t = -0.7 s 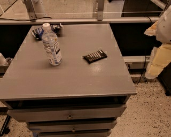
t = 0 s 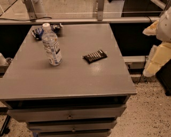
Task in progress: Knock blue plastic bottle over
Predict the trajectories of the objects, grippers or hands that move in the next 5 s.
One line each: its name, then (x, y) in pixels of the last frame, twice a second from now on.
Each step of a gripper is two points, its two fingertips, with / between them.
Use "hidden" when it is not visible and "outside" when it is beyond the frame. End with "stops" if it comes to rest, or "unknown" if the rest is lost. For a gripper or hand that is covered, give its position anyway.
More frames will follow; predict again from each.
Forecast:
clear plastic water bottle with blue-white label: (52, 45) (52, 45) (52, 45) (52, 45) (52, 45) (52, 45) (52, 45) (52, 44) (55, 37) (57, 28) (58, 22)
robot gripper with yellow padded fingers: (146, 74)/(144, 32) (112, 65)/(116, 26) (79, 56)/(89, 20) (74, 57)/(85, 24) (68, 58)/(82, 27) (56, 58)/(71, 31) (46, 58)/(63, 34) (47, 50)/(56, 37) (50, 41)/(55, 31) (53, 33)/(55, 23) (56, 28)/(55, 19)

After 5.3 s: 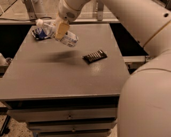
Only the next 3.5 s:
clear plastic water bottle with blue-white label: (59, 34) (63, 48) (65, 54) (62, 52) (59, 50) (60, 52) stops
robot gripper with yellow padded fingers: (58, 39)/(56, 28) (63, 53)/(61, 42) (64, 59)/(63, 48) (62, 58)/(60, 44) (60, 59)/(58, 35) (61, 61)/(62, 30) (69, 58)/(73, 24) (76, 54)/(82, 19)

